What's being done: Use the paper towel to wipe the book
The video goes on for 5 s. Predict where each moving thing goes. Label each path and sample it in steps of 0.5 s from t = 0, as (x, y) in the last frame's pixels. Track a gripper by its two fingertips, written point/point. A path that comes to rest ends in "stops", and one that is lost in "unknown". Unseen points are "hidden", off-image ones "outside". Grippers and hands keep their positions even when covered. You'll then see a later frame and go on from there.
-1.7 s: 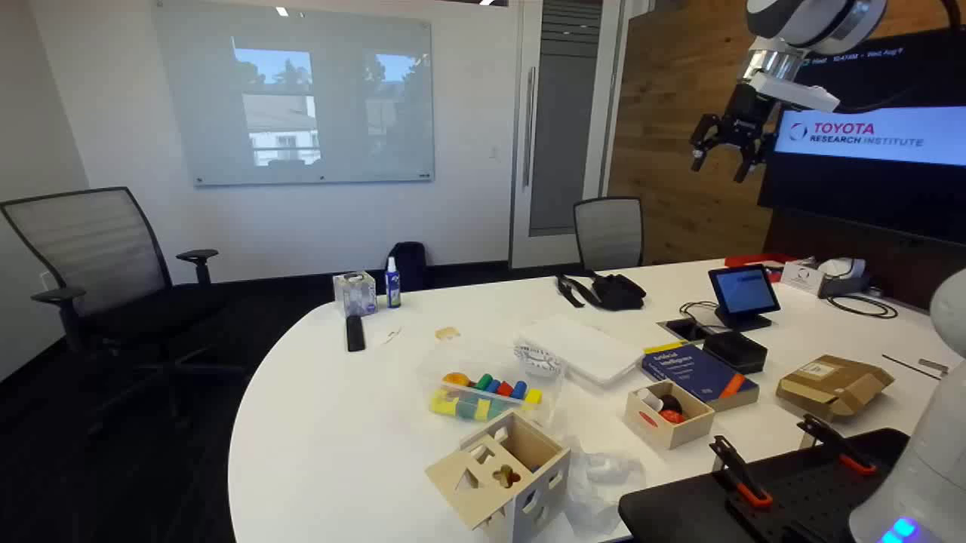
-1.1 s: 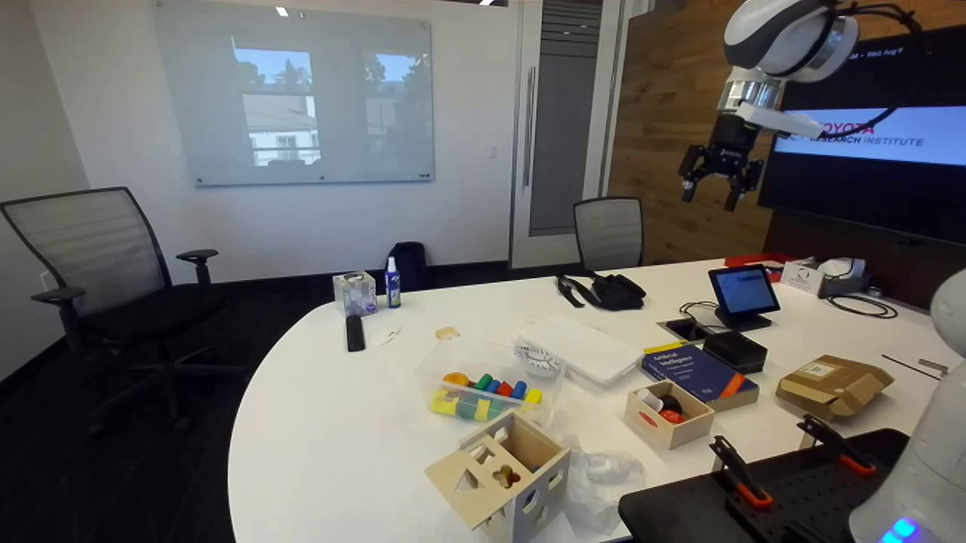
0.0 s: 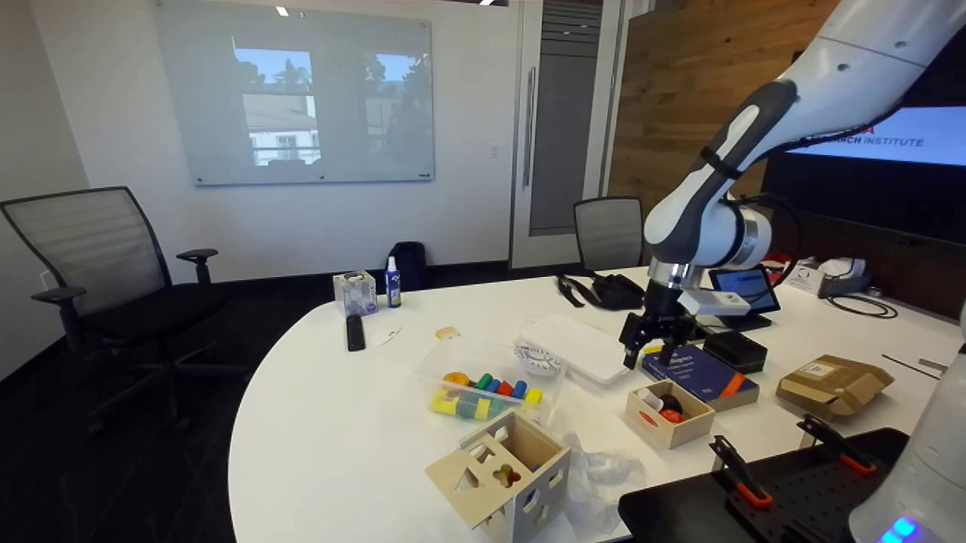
white paper towel: (599, 483) (599, 483) (599, 483) (599, 483) (599, 482) (599, 468) (612, 431) (635, 378) (658, 326) (678, 326) (697, 344)
gripper: (661, 363)/(630, 366) (632, 397)/(605, 401) (614, 427)/(591, 431) (594, 455)/(576, 461) (583, 468)/(575, 472) (575, 457)/(575, 457) (586, 416)/(586, 416) (603, 357)/(603, 357) (642, 300)/(642, 300) (745, 300)/(745, 300) (728, 344)/(728, 344)

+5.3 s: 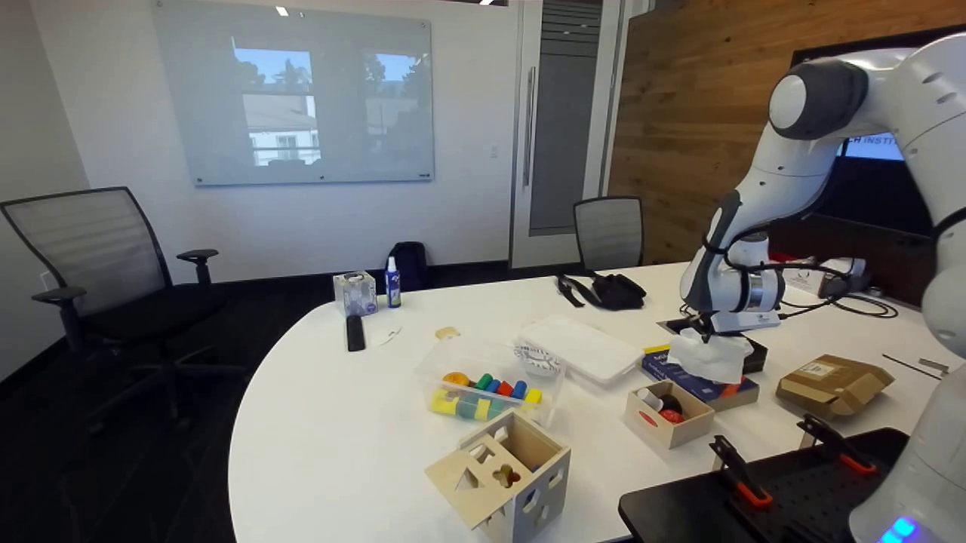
white paper towel: (709, 356) (694, 358) (681, 357) (684, 357) (705, 358) (693, 360) (682, 364) (695, 365) (707, 366) (711, 370) (704, 378)
gripper: (707, 339)/(706, 339) (694, 348)/(693, 348) (671, 354)/(671, 354) (675, 353)/(674, 353) (700, 353)/(699, 353) (682, 354)/(682, 354) (673, 360)/(672, 360) (700, 364)/(700, 364) (713, 364)/(712, 364) (695, 365)/(695, 365) (693, 374)/(692, 374)

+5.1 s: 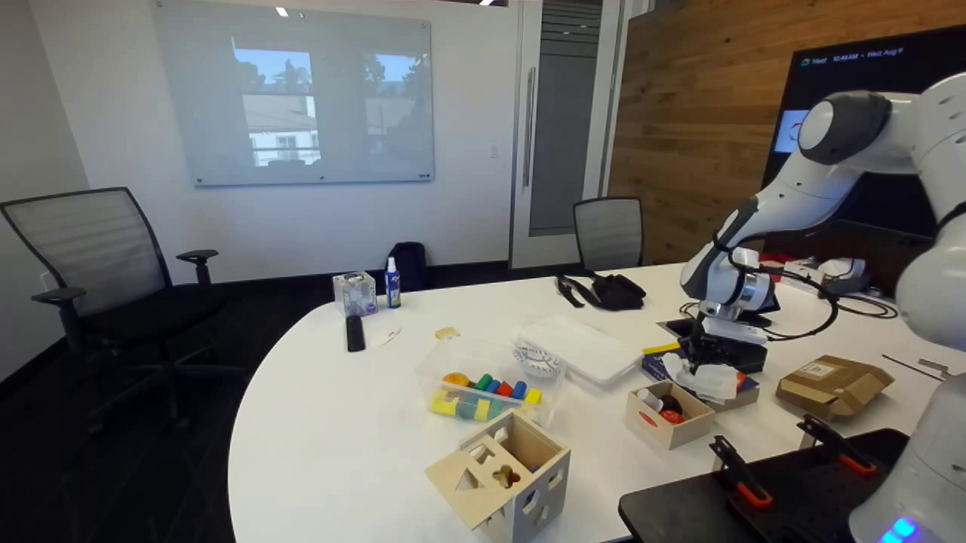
white paper towel: (703, 379) (724, 383) (732, 381) (720, 381) (716, 387) (736, 389) (725, 385) (687, 380) (656, 379) (647, 404) (637, 447)
gripper: (694, 375)/(693, 375) (719, 380)/(718, 379) (732, 377)/(731, 376) (709, 376)/(709, 376) (703, 386)/(703, 386) (725, 384)/(724, 384) (743, 380)/(742, 380) (690, 371)/(690, 371) (637, 365)/(636, 365) (619, 392)/(619, 392) (626, 432)/(626, 432)

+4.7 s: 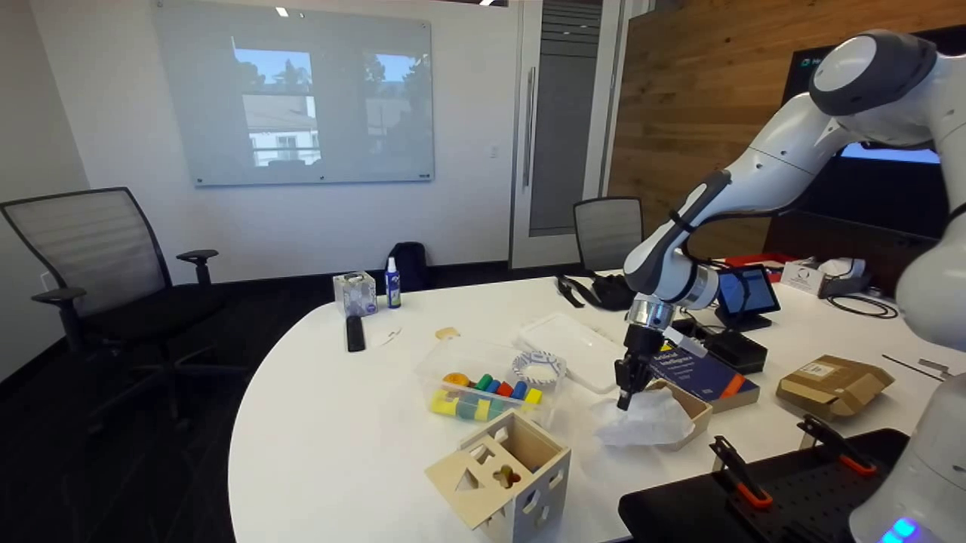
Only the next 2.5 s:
white paper towel: (645, 421) (630, 470) (610, 480) (595, 482) stops
gripper: (623, 408)/(622, 408) (620, 450)/(619, 449) (596, 458)/(596, 457) (586, 449)/(583, 449) (589, 441)/(582, 440) (594, 396)/(585, 397)

